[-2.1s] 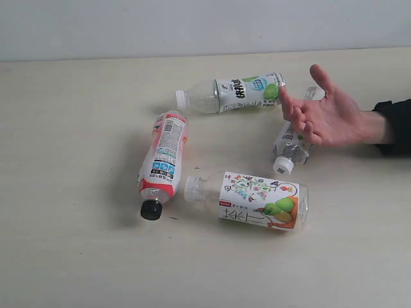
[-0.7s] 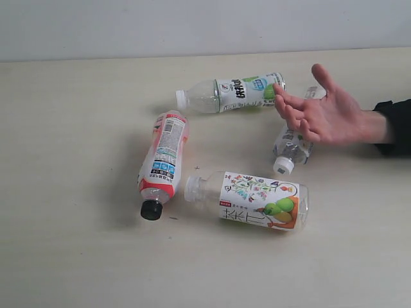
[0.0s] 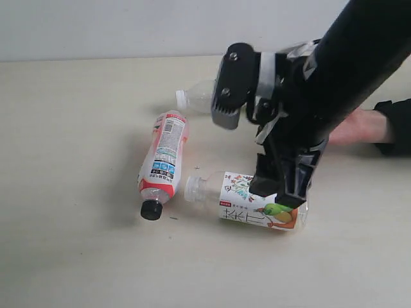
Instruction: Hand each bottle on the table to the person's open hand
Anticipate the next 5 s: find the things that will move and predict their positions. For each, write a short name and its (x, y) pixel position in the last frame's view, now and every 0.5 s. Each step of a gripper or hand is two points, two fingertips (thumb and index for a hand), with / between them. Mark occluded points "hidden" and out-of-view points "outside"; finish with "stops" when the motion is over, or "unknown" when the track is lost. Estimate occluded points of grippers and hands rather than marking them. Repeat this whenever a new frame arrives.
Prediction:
clear bottle with fruit label: (249, 200) (249, 200) (249, 200) (251, 204) (254, 204) (313, 128) (364, 85) (354, 105) (335, 109) (343, 92) (352, 75)
person's hand: (316, 66)/(275, 87) (315, 67)/(275, 88) (313, 68)/(275, 89) (312, 69)/(274, 89) (311, 70)/(274, 89) (308, 72)/(274, 90) (305, 75)/(274, 92) (307, 78)/(277, 95) (312, 75)/(281, 93) (319, 63)/(285, 78) (326, 51)/(290, 64)
robot's right gripper: (256, 190)/(261, 145) (237, 222)/(238, 169) (227, 225)/(229, 171) (229, 233)/(231, 186) (230, 228)/(235, 189) (250, 143)/(281, 108) (340, 61)/(384, 44) (310, 101)/(347, 90) (293, 104)/(328, 96) (288, 109)/(338, 97) (298, 66)/(357, 52)

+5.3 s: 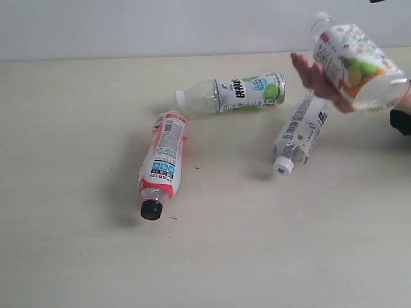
person's hand: (331, 44)/(293, 55) outside outside outside outside (329, 2)/(293, 7) (308, 42)/(267, 66) (304, 50)/(262, 78) (306, 47)/(265, 71) (305, 47)/(267, 66) (303, 51)/(267, 69)
robot's right gripper: outside outside outside outside outside outside outside (408, 15)/(409, 15) (204, 93)/(205, 93) (149, 103)/(149, 103) (137, 136)/(186, 128)

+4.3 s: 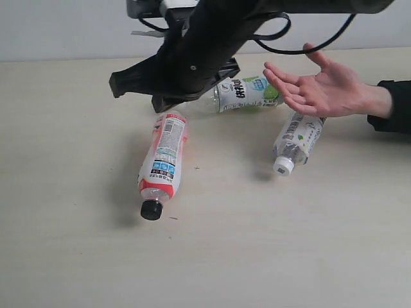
pink bottle with black cap: (163, 162) (163, 162) (163, 162) (165, 156) (172, 134) (224, 77) (326, 57) (369, 89) (344, 97) (331, 99) (335, 95)
person's hand: (306, 46)/(266, 64) (304, 49)/(267, 68) (302, 53)/(267, 71) (303, 53)/(268, 73) (304, 53)/(268, 72) (305, 54)/(267, 70) (304, 55)/(268, 70) (303, 56)/(269, 72) (301, 57)/(270, 74) (301, 56)/(271, 76) (307, 52)/(273, 76)
robot's right gripper: (156, 108)/(156, 108) (144, 126)/(167, 121) (143, 134)/(191, 129) (143, 154)/(188, 149) (144, 128)/(175, 125) (163, 78)/(200, 71) (298, 28)/(345, 16) (327, 75)/(367, 67) (304, 96)/(336, 89) (297, 100)/(328, 93) (285, 99)/(338, 88)

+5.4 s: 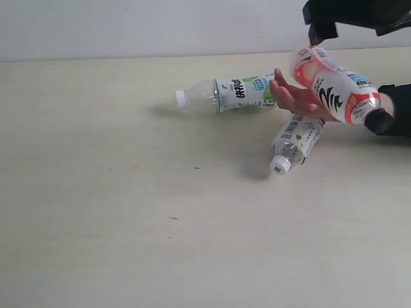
person's hand: (313, 49)/(277, 71) outside outside outside outside outside outside outside (306, 23)/(265, 38) (301, 31)/(261, 44) (296, 38)/(259, 48)
robot's right gripper: (305, 45)/(367, 36) outside outside outside stops

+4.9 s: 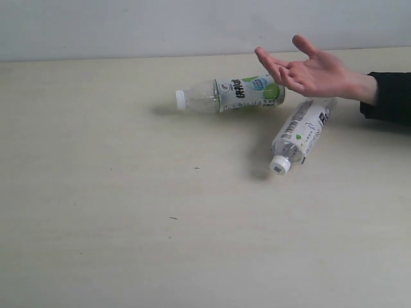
person's hand: (296, 38)/(259, 49) (295, 38)/(262, 46) (292, 38)/(265, 44) (294, 36)/(271, 39) (296, 34)/(276, 34) (296, 33)/(279, 31) stops
robot's left gripper: outside outside outside outside outside outside outside outside outside (29, 23)/(30, 23) outside

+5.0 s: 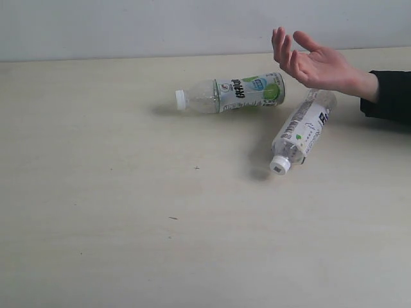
slim water bottle with white label: (303, 130) (303, 130) (303, 130) (303, 130) (303, 130) (303, 130) (303, 130) (303, 130) (303, 130) (305, 130) (311, 124)
person's hand: (296, 33)/(281, 29) (297, 33)/(281, 29) (297, 33)/(281, 29) (296, 34)/(281, 29) (297, 34)/(281, 29) (297, 34)/(281, 28) (297, 34)/(281, 28) (296, 36)/(281, 29) (296, 37)/(281, 29) (297, 35)/(283, 28) (309, 11)/(299, 1)
robot's left gripper: outside (32, 101)/(32, 101) (245, 123)/(249, 128) (298, 125)/(338, 160) (297, 124)/(341, 153) (291, 136)/(335, 160) (291, 131)/(335, 154) (290, 130)/(334, 153) (289, 137)/(331, 160) (289, 149)/(331, 171) (293, 145)/(327, 164)

